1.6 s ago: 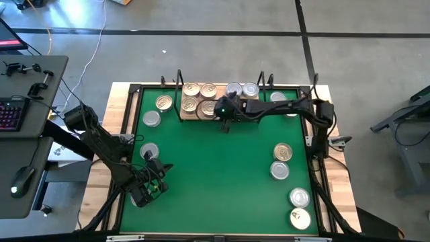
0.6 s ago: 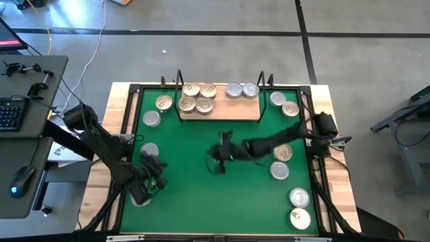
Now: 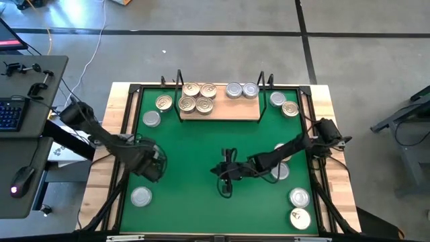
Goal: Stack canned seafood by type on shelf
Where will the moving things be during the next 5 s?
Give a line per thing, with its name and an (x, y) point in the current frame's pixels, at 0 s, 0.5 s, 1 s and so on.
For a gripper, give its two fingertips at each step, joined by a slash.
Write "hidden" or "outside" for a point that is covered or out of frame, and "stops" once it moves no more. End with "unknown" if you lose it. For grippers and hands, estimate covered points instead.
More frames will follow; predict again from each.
silver can: hidden hidden hidden (183, 163) (189, 167) (190, 167) (187, 166) (184, 165) (183, 165) (181, 158) (184, 149)
robot's left gripper: (150, 150)/(150, 150) (158, 152)/(158, 152) (172, 153)/(172, 153) (194, 164)/(194, 164) (189, 162)/(189, 162) (184, 164)/(184, 164) (180, 163)/(180, 163) (176, 162)/(176, 162) (178, 162)/(178, 162) (174, 157)/(174, 157) (176, 157)/(176, 157)
robot's right gripper: (210, 171)/(210, 171) (211, 175)/(211, 175) (210, 175)/(210, 175) (216, 178)/(216, 178) (221, 179)/(221, 177) (210, 176)/(211, 169) (209, 178)/(210, 170) (205, 177)/(205, 169) (204, 174)/(204, 164) (202, 180)/(201, 170) (195, 163)/(196, 154)

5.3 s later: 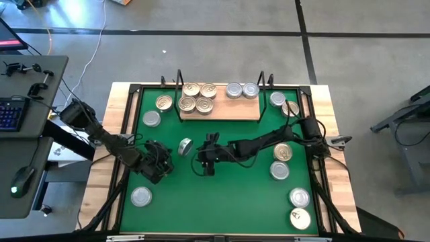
silver can: (185, 147) (187, 147) (190, 149) (193, 150) (197, 151) (218, 125) (230, 110) (231, 108) hidden hidden hidden
robot's left gripper: (173, 151)/(173, 151) (186, 160)/(186, 160) (181, 155)/(181, 155) (184, 151)/(184, 151) (186, 158)/(186, 158) stops
robot's right gripper: (196, 159)/(197, 150) (199, 159)/(200, 150) (197, 158)/(199, 148) (190, 155)/(194, 144) (200, 154)/(201, 149) (236, 125)/(237, 120) (232, 114)/(234, 109) (233, 118)/(235, 109) (227, 109)/(227, 108) (239, 110)/(239, 110) (247, 104)/(247, 104)

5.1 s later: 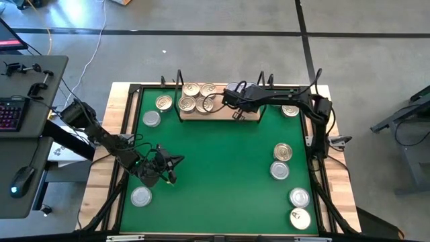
silver can: (141, 196) (141, 196) (143, 197) (161, 186) (185, 171) (188, 175) (189, 177) (190, 177) (189, 175) (187, 161) (202, 143)
robot's left gripper: (184, 158)/(184, 158) (186, 171)/(186, 171) (148, 195)/(148, 195) (172, 186)/(172, 186) (180, 167)/(180, 167) stops
robot's right gripper: (246, 103)/(246, 103) (216, 133)/(216, 133) (219, 163)/(219, 163) (219, 162)/(219, 162) (217, 160)/(217, 160) (214, 160)/(214, 160) (214, 160)/(214, 160) (213, 161)/(213, 161) (208, 173)/(208, 168) (204, 177)/(202, 166) (202, 158)/(202, 147)

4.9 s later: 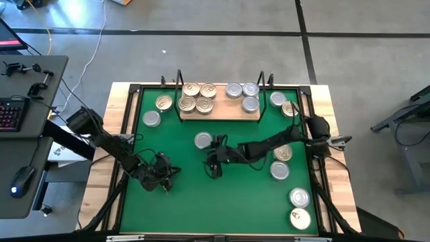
silver can: (204, 141) (198, 154) (195, 167) (193, 167) (193, 157) (193, 148) (193, 140) stops
robot's left gripper: (181, 170)/(181, 170) (191, 165)/(191, 165) (192, 165)/(192, 165) (186, 162)/(186, 162) (184, 163)/(184, 163) (184, 164)/(184, 164) (191, 152)/(191, 152) (196, 154)/(196, 154) (194, 153)/(194, 153) (197, 157)/(197, 158) (184, 142)/(182, 152)
robot's right gripper: (202, 161)/(203, 149) (199, 165)/(198, 154) (204, 180)/(202, 169) (206, 183)/(204, 173) (200, 176)/(198, 164) (198, 155)/(198, 142) (198, 154)/(198, 141) (213, 151)/(215, 139) (217, 156)/(219, 144) (234, 154)/(238, 142) (243, 160)/(246, 148)

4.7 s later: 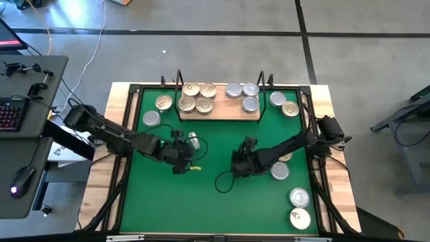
silver can: (194, 141) (194, 141) (193, 141) (200, 147) (210, 145) (230, 119) (239, 114) (237, 110) (237, 112) (236, 123) (234, 135)
robot's left gripper: (190, 148)/(190, 151) (186, 135)/(181, 147) (193, 127)/(188, 138) (197, 136)/(190, 144) (209, 138)/(207, 143) (230, 110)/(229, 114) (233, 107)/(232, 112) (233, 103)/(231, 110) (233, 98)/(231, 109) (230, 101)/(230, 114) (234, 130)/(232, 142)
robot's right gripper: (239, 158)/(242, 146) (244, 160)/(247, 148) (243, 161)/(246, 149) (243, 164)/(246, 152) (254, 168)/(259, 155) (254, 168)/(260, 156) (253, 169)/(259, 156) (253, 169)/(259, 156) (253, 169)/(259, 156) (253, 169)/(259, 156) (247, 173)/(251, 160)

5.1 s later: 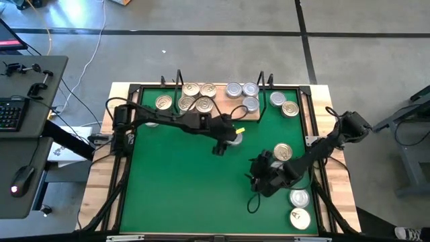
silver can: (234, 137) (226, 154) (219, 171) (218, 171) (216, 172) (217, 175) (213, 175) (210, 175) (209, 175) (212, 175) (214, 168)
robot's left gripper: (234, 133)/(232, 144) (226, 158)/(223, 166) (219, 171)/(217, 178) (215, 166)/(215, 170) (214, 167)/(214, 171) (211, 168)/(212, 172) (211, 169)/(211, 173) (207, 167)/(207, 171) (204, 169)/(204, 170) (204, 170)/(204, 170) (201, 171)/(201, 171)
robot's right gripper: (245, 174)/(249, 161) (243, 183)/(245, 169) (231, 187)/(233, 174) (225, 184)/(227, 171) (225, 185)/(227, 172) (224, 185)/(227, 173) (222, 183)/(225, 173) (218, 184)/(221, 172) (221, 186)/(224, 175) (217, 186)/(219, 176) (210, 176)/(213, 165)

